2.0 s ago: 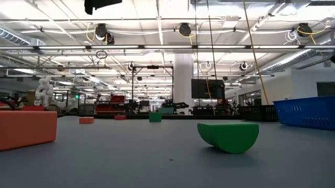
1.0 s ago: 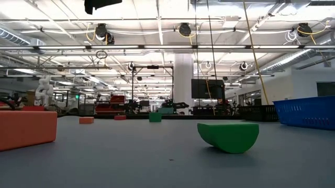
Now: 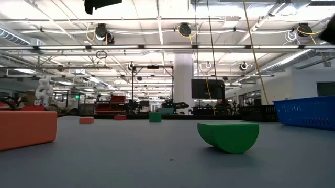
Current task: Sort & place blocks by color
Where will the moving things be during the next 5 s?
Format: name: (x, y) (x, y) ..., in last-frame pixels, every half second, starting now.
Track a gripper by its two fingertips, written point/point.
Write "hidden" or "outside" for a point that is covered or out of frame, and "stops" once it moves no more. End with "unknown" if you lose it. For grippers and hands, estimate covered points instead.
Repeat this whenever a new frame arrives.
green half-cylinder block: (228, 137) (228, 137) (228, 137) (228, 137) (228, 137) (228, 137) (228, 137) (228, 137) (228, 137) (221, 131) (200, 86)
robot's left gripper: (122, 0)/outside (122, 0)/outside (126, 3)/outside (133, 10)/(137, 0) (139, 15)/(143, 5) (139, 17)/(143, 5) (142, 22)/(146, 8) (148, 32)/(152, 17) (148, 28)/(151, 12) (148, 28)/(151, 12) (149, 25)/(152, 9)
robot's right gripper: outside (290, 36)/(254, 61) (265, 88)/(234, 93) (239, 89)/(218, 92) (237, 85)/(216, 88) (269, 68)/(231, 80) (276, 83)/(222, 90) (241, 108)/(214, 108) (239, 139)/(213, 127) (224, 129)/(214, 124) (195, 81)/(196, 78)

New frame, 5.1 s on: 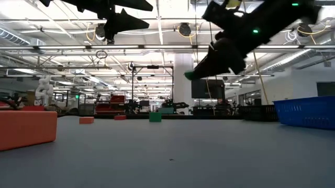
robot's left gripper: (149, 25)/(152, 9) (149, 25)/(152, 9) (148, 27)/(151, 11) (148, 27)/(151, 12) (146, 36)/(150, 22) (146, 37)/(150, 24) (145, 40)/(151, 29) (121, 74)/(131, 70) (90, 92)/(103, 93) (87, 110)/(99, 113) (87, 112)/(99, 115)
robot's right gripper: (195, 75)/(197, 72) (235, 75)/(237, 72) (254, 87)/(258, 85) (261, 97)/(267, 92) (225, 75)/(231, 77) (216, 71)/(218, 75) (211, 31)/(211, 39) (214, 22)/(212, 31) (213, 24)/(212, 33) (214, 26)/(212, 35) (223, 15)/(215, 24)

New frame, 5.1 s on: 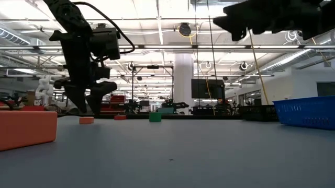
orange rectangular block: (86, 120) (87, 120) (88, 120) (92, 117) (120, 93) (148, 70) (166, 53) (165, 48) (163, 43) (161, 46) (175, 49)
robot's left gripper: (86, 112)/(98, 115) (83, 113)/(95, 116) (80, 122)/(92, 126) (86, 120)/(94, 123) (97, 120)/(102, 121) (159, 79)/(161, 73) (169, 55)/(169, 46) (163, 53)/(161, 42) (165, 47)/(164, 36) (162, 51)/(161, 39) (167, 54)/(165, 33)
robot's right gripper: (225, 11)/(216, 20) (223, 11)/(215, 20) (221, 11)/(214, 20) (221, 11)/(214, 20) (221, 11)/(214, 20) (229, 32)/(219, 33) (220, 20)/(207, 16) (192, 29)/(183, 21) (182, 42)/(175, 33) (177, 42)/(174, 39) (178, 50)/(176, 48)

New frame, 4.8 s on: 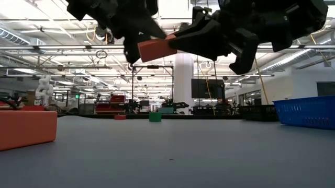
orange rectangular block: (158, 48) (210, 52) hidden hidden hidden hidden hidden hidden hidden hidden hidden
robot's left gripper: (165, 53)/(164, 37) (169, 54)/(169, 30) (169, 55)/(170, 34) (169, 54)/(170, 34) (169, 55)/(170, 35) (169, 55)/(170, 35) (170, 58)/(175, 43) (179, 43)/(183, 26) (181, 37)/(187, 23) (179, 40)/(185, 28) (176, 47)/(182, 36)
robot's right gripper: (174, 44)/(173, 42) (208, 48)/(204, 49) outside outside outside outside outside (245, 39)/(241, 46) (222, 37)/(221, 43) (223, 50)/(222, 55) (224, 48)/(223, 53)

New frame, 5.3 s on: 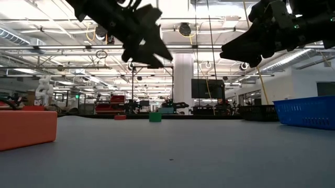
robot's left gripper: (162, 66)/(171, 60) (133, 94)/(140, 92) (132, 77)/(122, 61) (116, 63)/(119, 31) (53, 73)/(69, 37) outside outside (17, 78)/(34, 73) (11, 129)/(30, 133) (22, 140)/(31, 142) (142, 39)/(150, 25)
robot's right gripper: (224, 48)/(223, 53) (224, 48)/(223, 54) (223, 48)/(222, 54) (221, 40)/(219, 46) (221, 32)/(219, 40) (221, 31)/(219, 39) (222, 34)/(219, 42) (222, 34)/(220, 42) (222, 34)/(220, 42) (222, 34)/(219, 42) (232, 20)/(225, 26)

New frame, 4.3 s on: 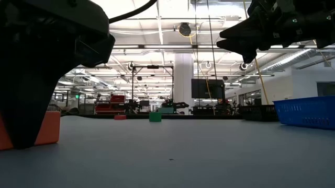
orange rectangular block: (29, 130) hidden hidden hidden (210, 5) (211, 4) (211, 4) (209, 7) (209, 11) (241, 11) (285, 6)
robot's left gripper: (18, 140)/(33, 143) (99, 83)/(108, 75) outside outside outside outside outside (214, 6)/outside (211, 10)/(219, 2) outside outside
robot's right gripper: (222, 34)/(220, 42) (223, 33)/(220, 39) outside outside outside outside outside outside outside (221, 14)/(214, 22) outside

